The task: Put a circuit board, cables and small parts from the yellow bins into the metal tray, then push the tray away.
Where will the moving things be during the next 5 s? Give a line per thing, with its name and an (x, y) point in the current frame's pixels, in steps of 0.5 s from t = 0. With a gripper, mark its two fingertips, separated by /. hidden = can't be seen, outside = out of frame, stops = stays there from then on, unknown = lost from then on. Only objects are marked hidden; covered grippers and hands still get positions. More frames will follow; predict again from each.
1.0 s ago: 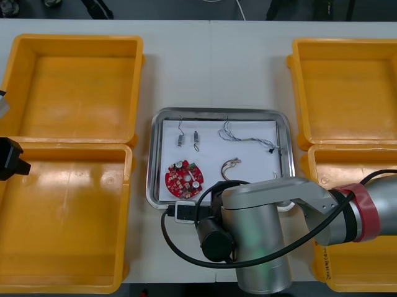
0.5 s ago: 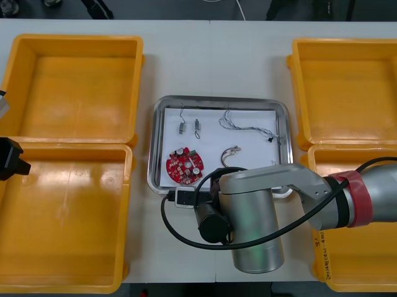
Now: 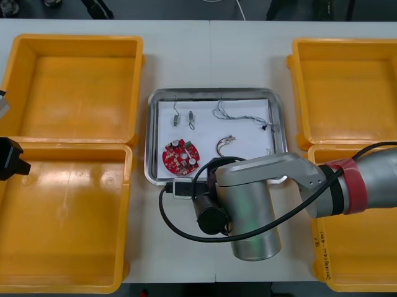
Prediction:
metal tray: (215, 135) (215, 121) (217, 110) (219, 102) (221, 95) (222, 88) (221, 81) (220, 75) (221, 71) stops
round red circuit board: (181, 158) (181, 143) (183, 131) (185, 122) (187, 113) (188, 105) (187, 99) (187, 92) (188, 87) stops
grey wire bundle: (241, 117) (239, 103) (242, 93) (244, 87) (246, 81) (247, 74) (246, 69) (246, 63) (247, 59) stops
multicoloured cable: (241, 153) (240, 139) (242, 128) (244, 120) (245, 113) (246, 107) (245, 100) (244, 94) (246, 90) stops
spring with long hook: (176, 114) (176, 100) (179, 90) (181, 82) (185, 74) (187, 67) (186, 61) (186, 56) (188, 50) stops
short spring with loop: (191, 119) (190, 105) (194, 95) (196, 87) (199, 80) (200, 73) (200, 67) (200, 61) (201, 55) stops
robot's right gripper: (215, 185)/(215, 180) (214, 170)/(214, 165) (217, 155)/(217, 150) (217, 150)/(217, 145) (218, 140)/(218, 136) (219, 131)/(220, 127) (215, 123)/(216, 119) (216, 118)/(217, 114) (218, 111)/(218, 107) (217, 117)/(218, 103) (216, 121)/(220, 104)

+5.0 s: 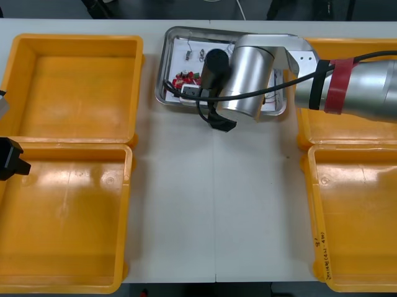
robot's right gripper: (216, 121)/(220, 104) (211, 129)/(216, 110) (219, 155)/(227, 134) (266, 156)/(282, 140) (319, 142)/(341, 135) (360, 150)/(384, 148) (393, 158)/outside outside (393, 160)/outside (395, 159)/outside (395, 159)/outside

